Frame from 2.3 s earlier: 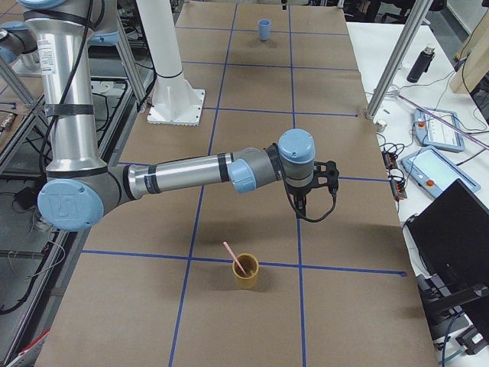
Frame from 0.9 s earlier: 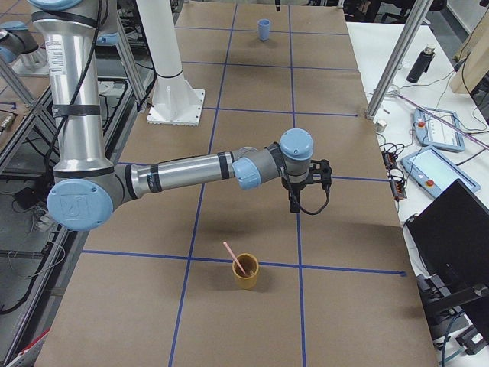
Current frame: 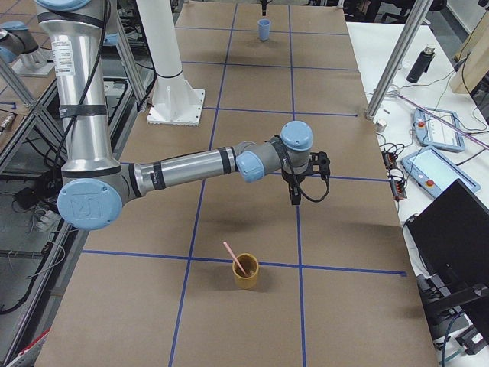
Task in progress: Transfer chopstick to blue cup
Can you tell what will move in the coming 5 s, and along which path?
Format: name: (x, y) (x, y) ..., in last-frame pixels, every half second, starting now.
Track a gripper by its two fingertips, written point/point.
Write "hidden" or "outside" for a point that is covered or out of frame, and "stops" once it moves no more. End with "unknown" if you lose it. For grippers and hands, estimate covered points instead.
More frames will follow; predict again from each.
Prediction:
blue cup: (264, 30) (264, 30) (264, 30) (265, 30) (272, 30) (279, 30) (281, 37) (274, 62) (267, 87) (266, 96) (268, 99)
robot's left gripper: (263, 11)/(263, 17) (265, 15)/(265, 21) (266, 16)/(266, 22) (264, 21)/(263, 27) (262, 27)/(261, 31) (265, 30)/(265, 31) (283, 31)/(283, 31) (277, 62)/(277, 62) (264, 85)/(265, 86) (264, 93)/(264, 93) (265, 94)/(265, 95)

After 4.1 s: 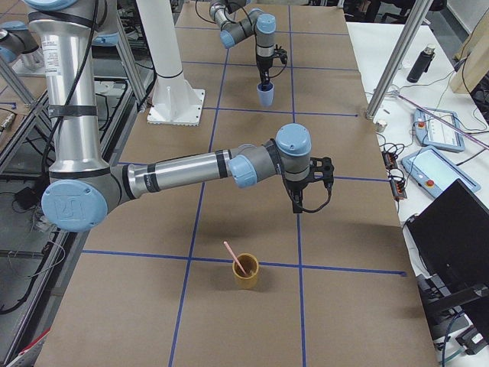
pink chopstick: (238, 263) (238, 263) (238, 263) (238, 263) (238, 263) (238, 263) (238, 262) (238, 258) (239, 254) (244, 223) (249, 191)
yellow-brown cup: (245, 271) (245, 271) (245, 271) (245, 271) (245, 271) (245, 271) (246, 269) (247, 264) (249, 258) (255, 257) (261, 256)
robot's left gripper: (263, 89)/(264, 90) (264, 93)/(265, 94) (265, 94)/(265, 95) (268, 79)/(271, 85) (268, 56)/(273, 60) stops
robot's right gripper: (296, 186)/(298, 210) (296, 186)/(297, 210) (295, 188)/(296, 212) (290, 197)/(289, 223) (256, 224)/(250, 251) (248, 232)/(239, 256) (244, 230)/(235, 254) (237, 243)/(232, 254) (230, 248)/(230, 251) (238, 232)/(237, 235) (230, 192)/(229, 194)

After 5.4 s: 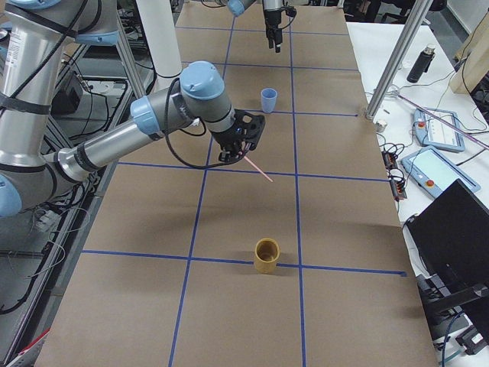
pink chopstick: (254, 164) (273, 111) (275, 83) (265, 75) (263, 81) (263, 87) stops
robot's left gripper: (271, 50)/(277, 54) (280, 28)/(284, 32) (282, 18)/(285, 23) (282, 18)/(285, 22) (282, 17)/(285, 22) (282, 18)/(284, 22) (282, 18)/(284, 22) (280, 12)/(281, 16) (280, 3)/(277, 9) stops
robot's right gripper: (241, 155)/(240, 158) (272, 99)/(271, 101) (266, 62)/(265, 64) (259, 61)/(258, 63) (262, 69)/(260, 70) (266, 70)/(260, 78) (280, 80)/(269, 95) (289, 127)/(282, 146) (286, 171)/(287, 193) (288, 179)/(291, 202) (290, 188)/(294, 211)

